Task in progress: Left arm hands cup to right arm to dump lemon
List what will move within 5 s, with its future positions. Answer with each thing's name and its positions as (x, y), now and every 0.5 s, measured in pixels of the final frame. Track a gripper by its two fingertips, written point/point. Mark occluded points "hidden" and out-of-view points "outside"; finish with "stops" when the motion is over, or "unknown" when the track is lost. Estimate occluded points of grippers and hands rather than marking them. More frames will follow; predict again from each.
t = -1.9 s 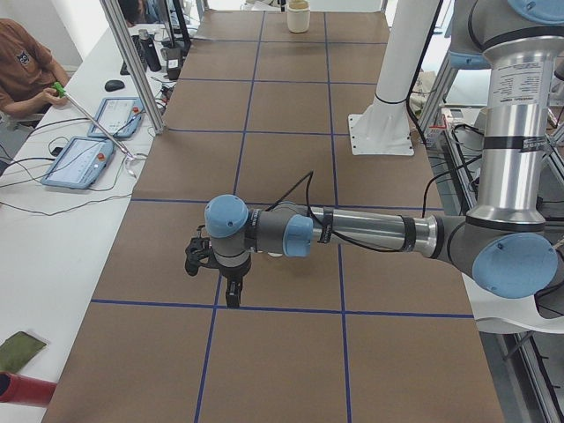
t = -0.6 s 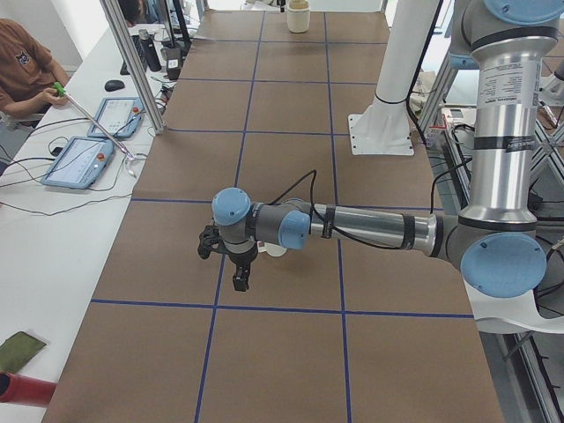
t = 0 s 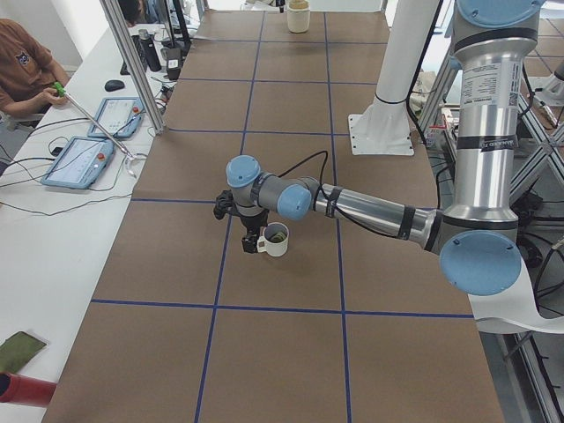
white mug: (275, 240) (275, 240) (275, 240) (275, 239) (275, 236) (271, 226) (257, 197) (247, 166) (245, 134) (243, 117) (241, 100)
robot's left gripper: (254, 251)/(264, 228) (260, 250)/(269, 227) (266, 257)/(273, 233) (271, 256)/(279, 233) (275, 251)/(279, 239) (270, 237)/(271, 236) (257, 210)/(257, 209) (250, 169)/(250, 168) (250, 133)/(250, 132) (249, 114)/(249, 114) (249, 101)/(248, 100)
robot's right gripper: (285, 16)/(281, 11) (284, 16)/(280, 11) (284, 17)/(280, 11) (284, 17)/(280, 11) (285, 17)/(280, 12) (285, 17)/(280, 12) (284, 17)/(279, 12) (277, 19)/(272, 14) (262, 26)/(255, 20) (248, 49)/(243, 41) (257, 71)/(251, 63)

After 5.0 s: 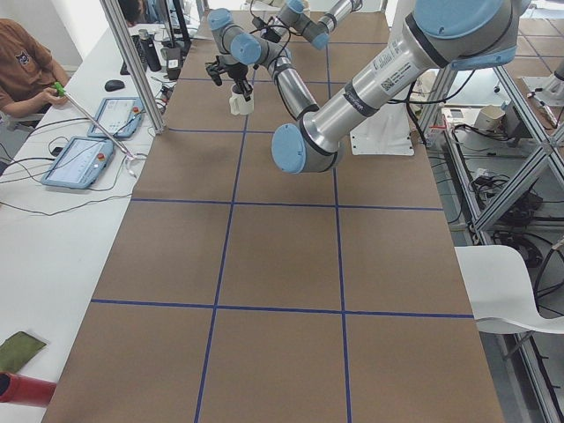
white mug: (241, 100) (245, 93) (251, 91) (258, 90) (264, 89) (265, 88) (267, 87) (269, 86) stops
robot's left gripper: (249, 101)/(248, 100) (251, 92)/(251, 91) (260, 87)/(260, 86) (268, 86)/(267, 86) (271, 87)/(270, 87) (272, 86)/(272, 86) (273, 86)/(272, 85) (276, 85)/(275, 85) (278, 84)/(278, 84) stops
robot's right gripper: (256, 71)/(251, 63) (274, 89)/(268, 79) (279, 96)/(273, 86) stops

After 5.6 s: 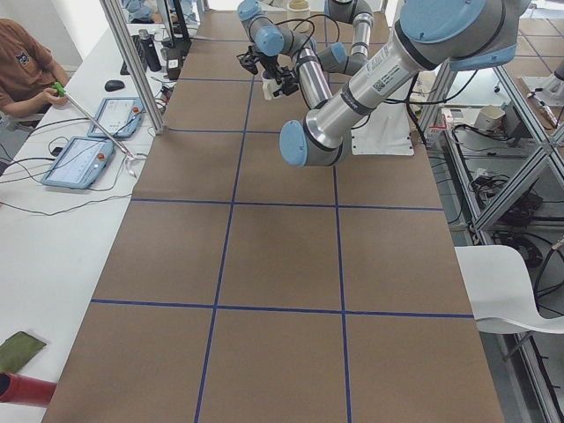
white mug: (272, 85) (269, 80) (267, 75) (264, 70) hidden hidden hidden (273, 14) (279, 11) (287, 7) (294, 4)
robot's left gripper: (280, 84)/(280, 84) (283, 84)/(276, 78) (274, 72)/(260, 60) (265, 78)/(251, 65) (263, 83)/(250, 70) (263, 85)/(250, 72) stops
robot's right gripper: (275, 96)/(270, 85) (275, 96)/(270, 85) (274, 94)/(269, 84) (266, 82)/(264, 74) (265, 61)/(263, 55) (263, 43)/(261, 37) (265, 34)/(264, 29) (272, 30)/(272, 25) (288, 20)/(287, 16) (294, 11)/(294, 12) (298, 2)/(299, 9)

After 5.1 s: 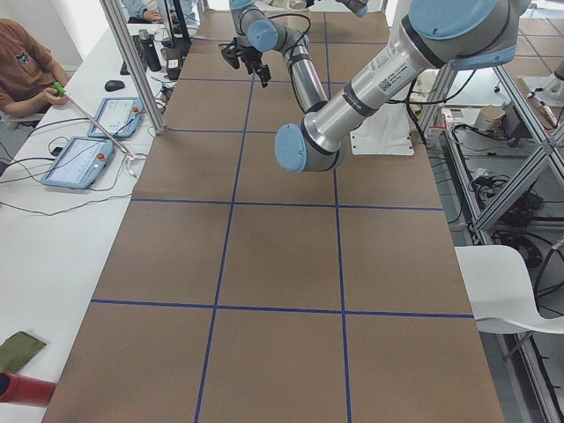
robot's left gripper: (265, 87)/(252, 75) (264, 87)/(251, 75) (264, 87)/(251, 74) (264, 86)/(251, 74) (264, 85)/(251, 73) (260, 83)/(247, 71) (259, 78)/(245, 66) stops
robot's right gripper: (299, 1)/(300, 9) outside/(300, 11) outside/(299, 10) outside/(301, 8) outside/(299, 10) outside/(299, 8) outside/(301, 6) outside/(302, 4) outside/(302, 3) outside/(295, 8) (279, 1)/(282, 17)

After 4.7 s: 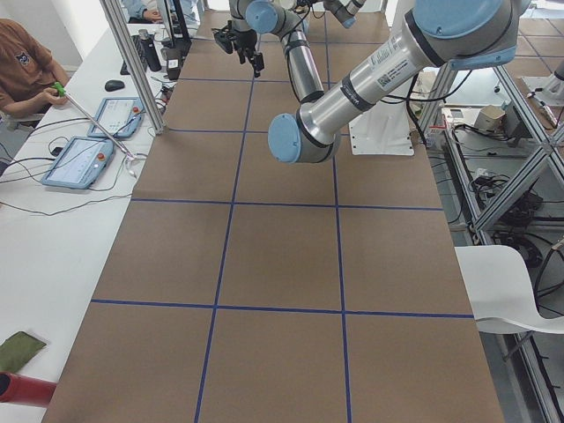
white mug: hidden hidden hidden hidden (253, 66) (256, 75) (260, 80) (265, 80) stops
robot's left gripper: (257, 77)/(244, 65) (258, 77)/(245, 64) (257, 77)/(245, 64) (259, 70)/(248, 56) (260, 70)/(249, 57) (267, 71)/(257, 59) (270, 73)/(262, 64) (270, 73)/(263, 65) (270, 75)/(264, 67) (273, 78)/(266, 71) (277, 80)/(272, 74)
robot's right gripper: outside/(289, 13) (272, 4)/(276, 20) (256, 28)/(260, 38) (250, 54)/(254, 56) (254, 78)/(256, 72) (256, 90)/(257, 79) (262, 95)/(263, 83) stops

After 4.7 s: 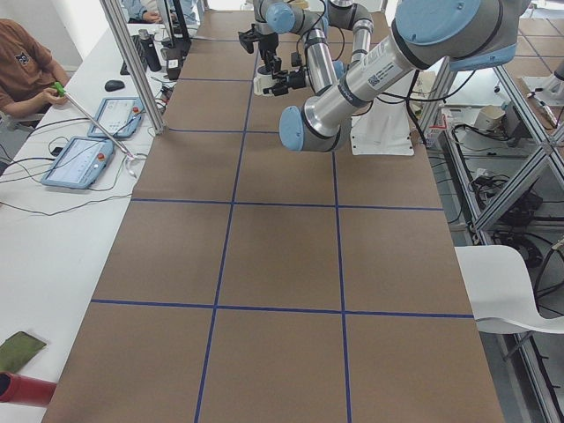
white mug: (265, 81) (265, 81) (265, 81) (265, 81) (265, 81) (266, 81) (263, 82) (255, 84) (248, 86) (249, 132) (249, 166)
robot's left gripper: (275, 79)/(269, 73) (277, 80)/(273, 75) (277, 80)/(273, 75) (277, 80)/(273, 76) (276, 81)/(273, 77) (275, 79)/(274, 79) (274, 78)/(274, 78) (266, 71)/(266, 71) (255, 85)/(254, 84) (254, 131)/(253, 131) (254, 180)/(254, 179)
robot's right gripper: (265, 92)/(266, 82) (265, 92)/(266, 82) (265, 92)/(266, 82) (265, 92)/(266, 82) (266, 92)/(267, 82) (267, 93)/(268, 83) (269, 93)/(270, 82) (273, 94)/(274, 83) (275, 96)/(274, 84) (262, 92)/(261, 80) (253, 73)/(252, 63)

